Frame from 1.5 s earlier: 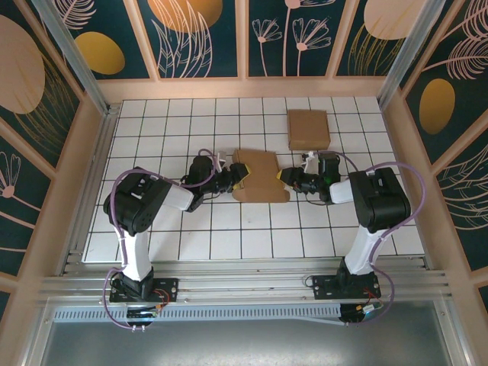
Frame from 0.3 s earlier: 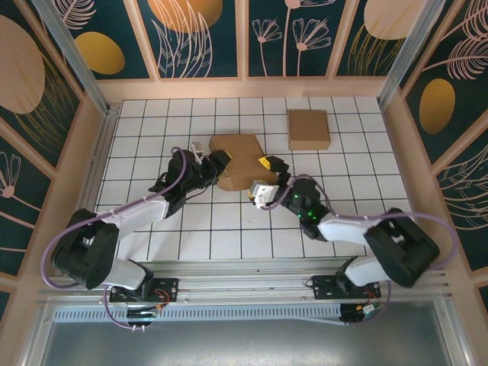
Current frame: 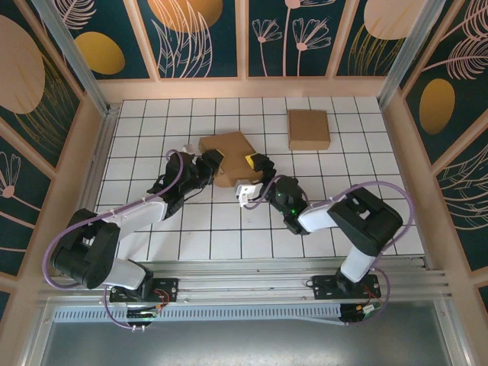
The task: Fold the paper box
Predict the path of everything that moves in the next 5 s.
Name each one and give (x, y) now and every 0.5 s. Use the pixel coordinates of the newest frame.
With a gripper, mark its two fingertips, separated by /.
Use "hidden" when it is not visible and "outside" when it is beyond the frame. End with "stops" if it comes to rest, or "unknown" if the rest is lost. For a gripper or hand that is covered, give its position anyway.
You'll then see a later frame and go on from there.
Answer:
brown cardboard box: (232, 159) (229, 159) (226, 160) (224, 161) (223, 164) (245, 192) stops
robot's left gripper: (220, 166)/(224, 156) (218, 165)/(221, 156) (218, 166)/(221, 156) (211, 168)/(214, 153) (155, 143)/(173, 132) (164, 166)/(187, 163) (174, 164)/(200, 174) (196, 159)/(212, 177) (202, 172)/(216, 189) (208, 172)/(218, 183) (215, 176)/(217, 178)
robot's right gripper: (242, 176)/(249, 156) (240, 180)/(247, 159) (237, 171)/(242, 153) (239, 164)/(242, 154) (245, 175)/(246, 161) (256, 201)/(257, 184) (247, 193)/(248, 171) (274, 170)/(289, 157) (272, 182)/(281, 176) (268, 186)/(273, 180) (270, 183)/(274, 180)

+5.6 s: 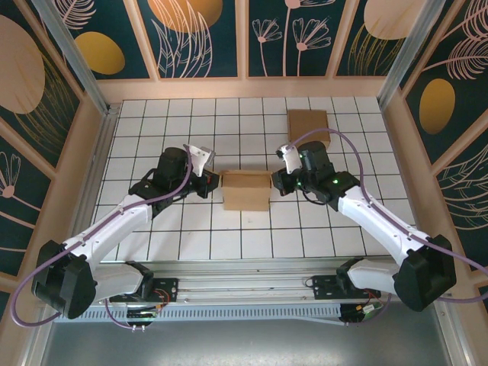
robot's left gripper: (220, 177)/(220, 177) (223, 180)/(223, 180) (222, 179)/(222, 179) (224, 178)/(224, 178) (221, 175)/(221, 175) (215, 175)/(215, 175) (217, 177)/(217, 177) (213, 187)/(217, 186) (208, 184)/(214, 183) (197, 156)/(206, 152) (204, 178)/(215, 173)
robot's right gripper: (272, 177)/(273, 177) (273, 174)/(274, 174) (273, 173)/(274, 174) (274, 173)/(274, 173) (269, 176)/(270, 176) (266, 182)/(266, 182) (266, 183)/(266, 183) (261, 189)/(265, 189) (262, 182)/(271, 182) (267, 166)/(278, 174) (261, 178)/(269, 184)

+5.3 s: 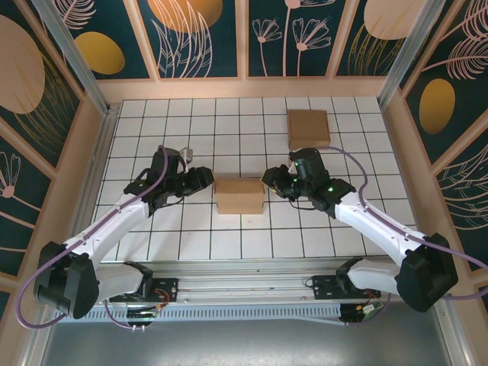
brown cardboard box: (239, 196) (239, 196) (239, 196) (239, 196) (239, 196) (239, 196) (239, 196) (239, 197) (239, 196) (239, 205) (238, 233)
robot's left gripper: (206, 180)/(213, 176) (210, 186)/(211, 185) (203, 178)/(210, 174) (205, 180)/(215, 175) (213, 184)/(216, 183) (206, 187)/(216, 183) (206, 191)/(218, 187) (210, 193)/(218, 191) (208, 194)/(218, 191) (210, 206)/(216, 204) (205, 210)/(216, 206)
robot's right gripper: (262, 179)/(266, 183) (262, 184)/(264, 185) (264, 177)/(271, 181) (261, 178)/(268, 184) (263, 183)/(267, 186) (263, 182)/(270, 186) (257, 184)/(264, 187) (259, 187)/(266, 190) (260, 188)/(266, 189) (264, 208)/(269, 210) (267, 211)/(282, 219)

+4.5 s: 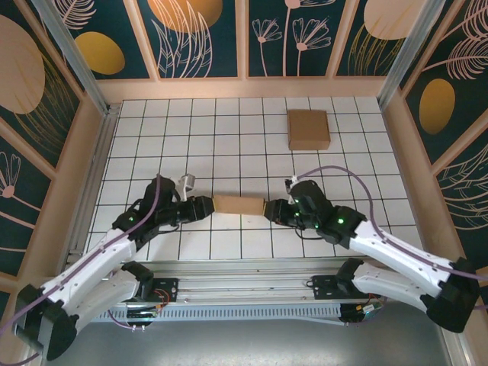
brown cardboard box: (239, 205) (238, 235) (238, 235) (238, 224) (243, 178) (246, 142) (248, 129) (249, 134) stops
robot's left gripper: (209, 206)/(216, 205) (205, 211)/(216, 207) (209, 235)/(219, 231) (215, 225)/(220, 222) (226, 172)/(231, 169) (226, 137)/(231, 135) (228, 128)/(236, 124) (214, 108)/(228, 104) (156, 146)/(182, 143) (125, 182)/(155, 173) (118, 194)/(147, 185)
robot's right gripper: (265, 209)/(271, 211) (267, 213)/(282, 221) (258, 235)/(268, 240) (258, 225)/(263, 227) (262, 179)/(267, 183) (263, 137)/(266, 141) (262, 123)/(268, 128) (278, 101)/(290, 107) (329, 152)/(356, 160) (336, 176)/(360, 184) (331, 166)/(356, 170)

